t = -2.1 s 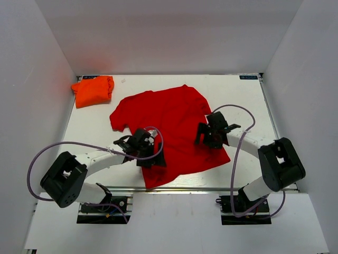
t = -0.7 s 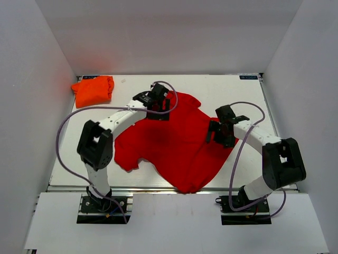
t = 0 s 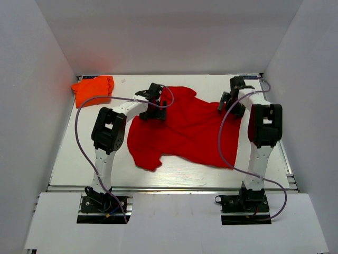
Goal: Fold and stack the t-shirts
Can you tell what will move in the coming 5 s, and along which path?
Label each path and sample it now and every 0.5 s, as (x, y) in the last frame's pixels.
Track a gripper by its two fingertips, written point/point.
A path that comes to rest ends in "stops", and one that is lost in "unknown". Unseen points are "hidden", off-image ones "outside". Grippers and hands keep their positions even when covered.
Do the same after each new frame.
red t-shirt: (183, 129) (190, 118) (193, 115) (193, 115) (193, 115) (194, 115) (194, 117) (194, 118) (194, 118) (193, 114) (192, 108)
robot's left gripper: (147, 120)/(162, 121) (155, 106)/(170, 106) (138, 139)/(154, 138) (145, 150)/(157, 149) (154, 147)/(154, 147) (148, 139)/(148, 139) (145, 146)/(145, 146) (149, 142)/(149, 142) (148, 142)/(148, 142) (148, 142)/(148, 142) (145, 101)/(145, 101)
robot's right gripper: (221, 114)/(235, 119) (225, 100)/(239, 104) (232, 116)/(247, 122) (230, 132)/(244, 138) (236, 136)/(238, 137) (247, 131)/(247, 131) (248, 136)/(248, 136) (245, 128)/(256, 134) (241, 150)/(248, 155) (240, 145)/(240, 145) (254, 108)/(254, 108)

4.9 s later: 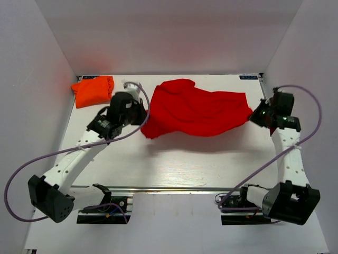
red t-shirt: (192, 110) (190, 101) (162, 114) (168, 127) (175, 140) (179, 142) (181, 134) (183, 131) (183, 136) (183, 140) (184, 140)
robot's left gripper: (149, 115)/(149, 115) (112, 66)/(112, 66) (37, 73)/(37, 73) (27, 83)/(27, 83) (98, 73)/(98, 73) (128, 80)/(128, 80) (134, 80)/(134, 80) (138, 86)/(138, 86) (139, 96)/(139, 96) (141, 128)/(141, 128) (142, 137)/(142, 137)
robot's right gripper: (249, 117)/(249, 117) (275, 74)/(275, 74) (294, 75)/(294, 75) (309, 90)/(309, 90) (265, 102)/(265, 102) (245, 105)/(245, 105) (238, 88)/(238, 88) (238, 91)/(238, 91) (244, 95)/(244, 95) (244, 106)/(244, 106) (242, 118)/(242, 118)

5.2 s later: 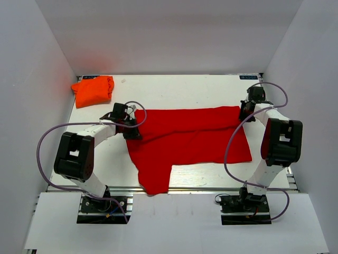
red t-shirt: (184, 141) (184, 141) (184, 141) (184, 139) (183, 135) (181, 131) stops
robot's left gripper: (141, 138)/(141, 138) (130, 135)/(145, 132) (136, 118)/(150, 115) (137, 117)/(145, 115) (140, 106)/(140, 106) (128, 99)/(142, 95) (119, 140)/(135, 134) (127, 167)/(135, 163) (137, 168)/(138, 168) (143, 167)/(143, 167) (149, 155)/(149, 155)
robot's right gripper: (242, 120)/(242, 120) (236, 117)/(250, 120) (224, 105)/(238, 108) (224, 107)/(237, 112) (228, 103)/(239, 111) (230, 93)/(243, 99) (235, 124)/(250, 132) (233, 146)/(248, 155) (232, 151)/(246, 160) (236, 153)/(238, 154) (237, 152)/(237, 152)

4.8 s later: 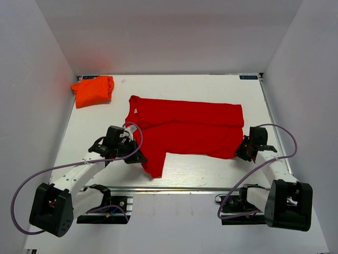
red t-shirt: (181, 130) (182, 128) (183, 124) (183, 121) (183, 118) (184, 116) (184, 120) (184, 127) (184, 122) (184, 121) (182, 119)
robot's left gripper: (147, 161)/(147, 161) (149, 149)/(149, 149) (150, 130)/(150, 130) (143, 114)/(143, 114) (133, 111)/(133, 111) (133, 100)/(133, 100) (127, 113)/(127, 113) (125, 128)/(125, 128) (127, 112)/(127, 112) (132, 104)/(132, 104) (135, 102)/(135, 102)
robot's right gripper: (236, 154)/(236, 154) (237, 148)/(237, 148) (238, 139)/(238, 139) (239, 130)/(239, 130) (240, 125)/(240, 125) (240, 121)/(240, 121) (242, 143)/(242, 143) (239, 156)/(239, 156) (240, 145)/(240, 145) (237, 137)/(240, 138) (231, 118)/(244, 125)

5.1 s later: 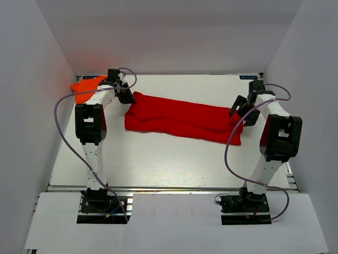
red t-shirt: (182, 119) (182, 119) (182, 119) (183, 118) (184, 119) (178, 128) (176, 130) stops
robot's left gripper: (135, 102)/(136, 102) (130, 101)/(142, 95) (139, 110)/(152, 105) (142, 117)/(154, 112) (145, 102)/(157, 97) (164, 88)/(172, 82) (167, 87)/(176, 82) (147, 61)/(161, 57) (118, 143)/(134, 136) (123, 151)/(137, 145) (123, 152)/(138, 146)
robot's right gripper: (231, 118)/(244, 125) (228, 123)/(242, 129) (215, 126)/(228, 131) (219, 118)/(232, 125) (218, 130)/(231, 138) (171, 179)/(182, 176) (162, 181)/(172, 172) (170, 142)/(186, 136) (165, 95)/(180, 91) (165, 92)/(176, 86) (168, 94)/(173, 91)

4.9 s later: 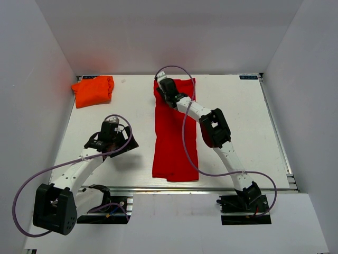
robot's left gripper: (123, 151)/(138, 145) (123, 152)/(138, 146) (126, 154)/(140, 148) (127, 154)/(141, 149) stops
robot's right gripper: (168, 95)/(174, 92) (173, 91)/(173, 91) (186, 97)/(186, 97) (187, 96)/(200, 100) (169, 82)/(182, 79) (173, 90)/(178, 87) (177, 87)/(182, 85) (176, 87)/(181, 85) (178, 92)/(181, 91) (188, 85)/(190, 85) (194, 90)/(199, 90)

